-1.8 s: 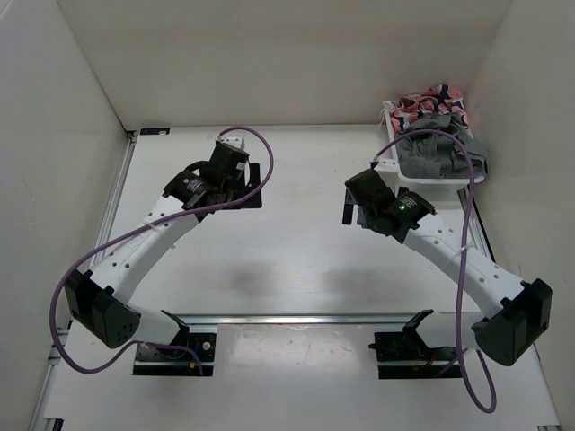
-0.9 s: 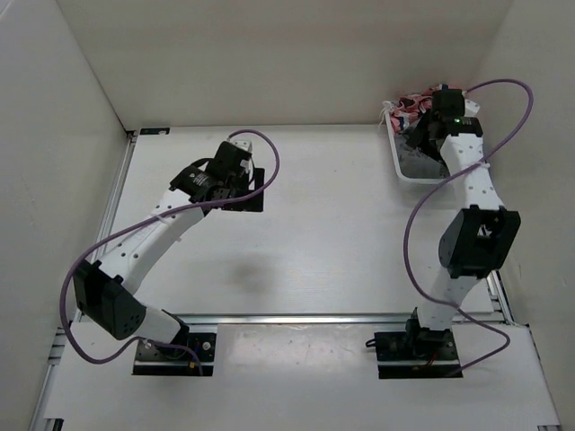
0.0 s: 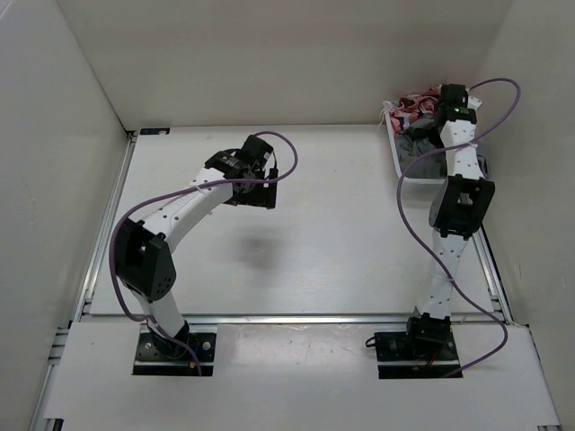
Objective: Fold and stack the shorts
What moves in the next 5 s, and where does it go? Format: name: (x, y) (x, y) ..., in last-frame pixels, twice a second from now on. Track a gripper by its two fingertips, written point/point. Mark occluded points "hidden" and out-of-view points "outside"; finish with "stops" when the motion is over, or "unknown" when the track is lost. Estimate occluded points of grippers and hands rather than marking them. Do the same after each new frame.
grey shorts: (435, 151) (435, 151) (435, 151) (435, 150) (436, 134) (348, 116) (249, 255) (244, 260) (242, 255) (243, 193) (265, 203)
robot's left gripper: (239, 204)/(268, 206) (236, 199)/(266, 199) (232, 208)/(261, 209) (232, 210)/(262, 211) (236, 211)/(266, 211) (178, 202)/(205, 188) (167, 216)/(187, 202) (189, 271)/(211, 251) (209, 263)/(209, 263) (198, 176)/(198, 176) (190, 208)/(212, 191)
robot's right gripper: (440, 146)/(440, 146) (454, 81)/(456, 82) (416, 160)/(443, 171) (419, 171)/(432, 176) (425, 122)/(426, 123) (356, 52)/(357, 52) (344, 225)/(357, 227) (316, 242)/(339, 252) (305, 259)/(305, 259) (309, 152)/(309, 152) (339, 178)/(350, 181)

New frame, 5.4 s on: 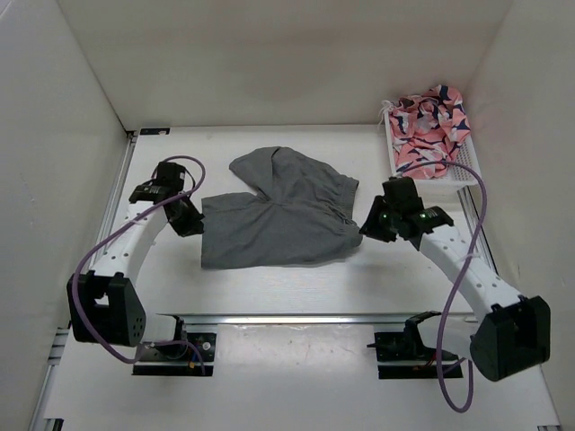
grey shorts: (283, 214) (283, 213) (283, 211) (282, 199) stops
robot's left gripper: (201, 231)/(201, 231) (204, 271)/(214, 262) (208, 252)/(208, 252) (205, 204)/(205, 204) (194, 213)/(210, 201) (208, 218)/(221, 210) (218, 211)/(228, 205) (219, 202)/(219, 202) (210, 200)/(210, 200) stops
robot's right gripper: (361, 231)/(367, 233) (343, 257)/(362, 275) (346, 231)/(346, 231) (340, 197)/(349, 201) (346, 206)/(367, 215) (353, 221)/(374, 230) (355, 222)/(376, 231) (355, 221)/(376, 231) (333, 206)/(346, 221) (327, 199)/(328, 200) (323, 192)/(335, 204)

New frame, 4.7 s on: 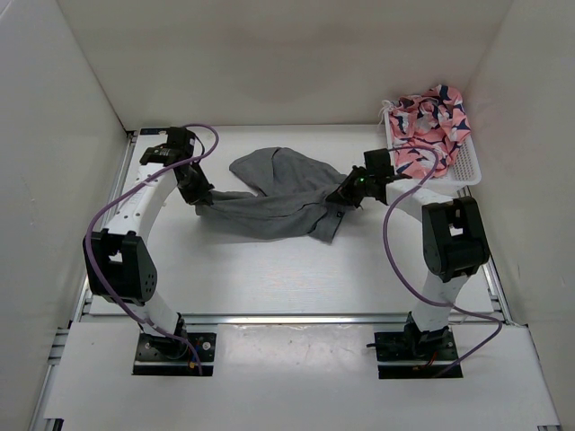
grey shorts: (282, 198) (282, 198) (282, 198) (282, 194) (288, 161) (292, 203) (293, 211) (293, 210) (292, 198) (300, 209) (304, 215)
robot's left gripper: (211, 202)/(211, 202) (211, 202)/(211, 202) (210, 201)/(210, 201) (211, 196)/(211, 196) (202, 133)/(202, 133) (206, 250)/(211, 246) (201, 267)/(214, 254) (212, 262)/(214, 260) (207, 229)/(207, 229) (200, 251)/(216, 239) (207, 268)/(223, 256)
robot's right gripper: (328, 198)/(328, 198) (313, 188)/(328, 201) (313, 199)/(327, 208) (326, 199)/(326, 199) (351, 123)/(351, 123) (354, 250)/(371, 257) (346, 270)/(361, 284) (340, 254)/(350, 266) (358, 233)/(358, 233) (368, 263)/(368, 263) (368, 261)/(368, 261)

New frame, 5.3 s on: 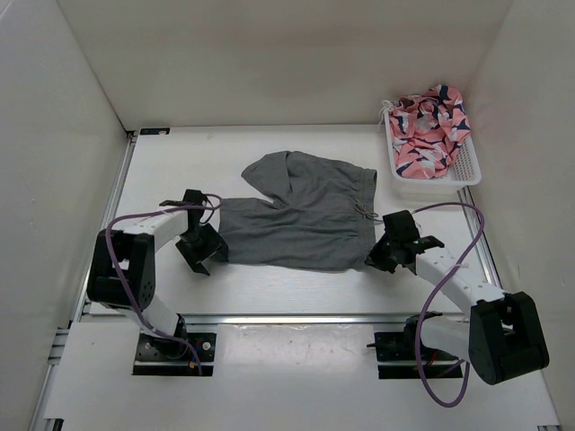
grey shorts: (304, 215) (304, 215) (303, 214) (298, 192) (287, 165) (276, 208) (280, 232) (286, 229) (286, 229) (287, 229) (280, 229)
robot's left gripper: (209, 273)/(226, 260) (220, 250)/(220, 250) (218, 249)/(218, 249) (212, 201)/(212, 201) (148, 115)/(148, 115) (122, 138)/(122, 138) (186, 148)/(204, 135) (195, 207)/(205, 202) (211, 266)/(229, 257) (223, 260)/(223, 260) (203, 217)/(203, 217)
robot's right gripper: (368, 261)/(368, 261) (365, 258)/(375, 266) (353, 254)/(365, 267) (367, 214)/(367, 214) (388, 150)/(388, 150) (398, 189)/(398, 189) (343, 178)/(361, 184) (351, 194)/(374, 204) (351, 266)/(367, 281) (356, 265)/(356, 265) (362, 261)/(362, 261)

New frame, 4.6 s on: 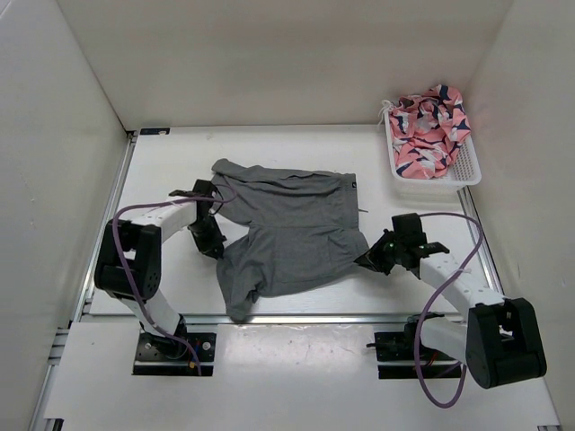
grey shorts: (287, 229) (279, 229) (279, 229) (279, 230) (279, 230) (281, 224) (283, 207) (276, 191) (276, 182) stops
robot's left gripper: (220, 257)/(220, 257) (201, 218)/(205, 216) (175, 227)/(191, 216) (195, 288)/(208, 276) (210, 294)/(210, 294) (205, 274)/(205, 274) (196, 219)/(196, 219) (201, 154)/(201, 154) (193, 158)/(212, 141) (192, 202)/(214, 188) (210, 204)/(211, 204)
robot's right gripper: (358, 261)/(358, 261) (362, 261)/(362, 261) (362, 256)/(371, 265) (363, 257)/(376, 269) (357, 258)/(368, 271) (362, 267)/(362, 267) (368, 236)/(368, 236) (358, 182)/(358, 182) (339, 148)/(359, 160) (342, 199)/(362, 215) (334, 195)/(344, 204)

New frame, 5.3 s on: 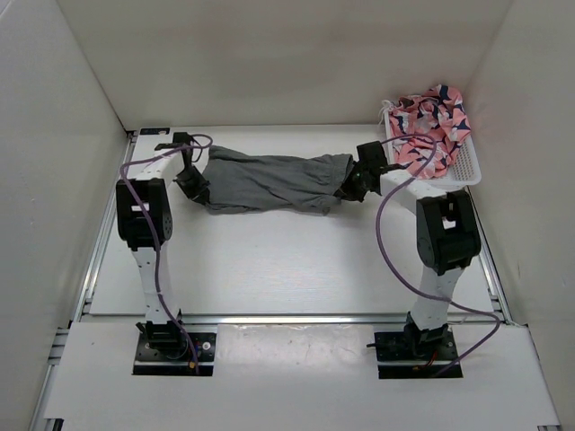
grey shorts: (276, 182) (282, 217) (287, 235) (288, 232) (288, 228) (287, 229) (286, 229) (283, 229) (283, 229) (281, 228) (272, 225)
robot's left gripper: (207, 203)/(207, 203) (206, 240)/(206, 240) (209, 246)/(209, 246) (209, 246)/(209, 246) (209, 249)/(209, 249) (209, 248)/(209, 247) (207, 247)/(207, 247) (193, 236)/(214, 223) (192, 236)/(213, 223) (191, 236)/(212, 224) (189, 230)/(209, 218)
robot's right gripper: (337, 195)/(337, 195) (357, 244)/(362, 247) (361, 238)/(376, 246) (366, 225)/(366, 225) (364, 207)/(364, 207) (354, 198)/(356, 199) (346, 221)/(357, 224) (369, 221)/(392, 238) (354, 237)/(370, 257) (355, 239)/(358, 242) (343, 231)/(350, 237)

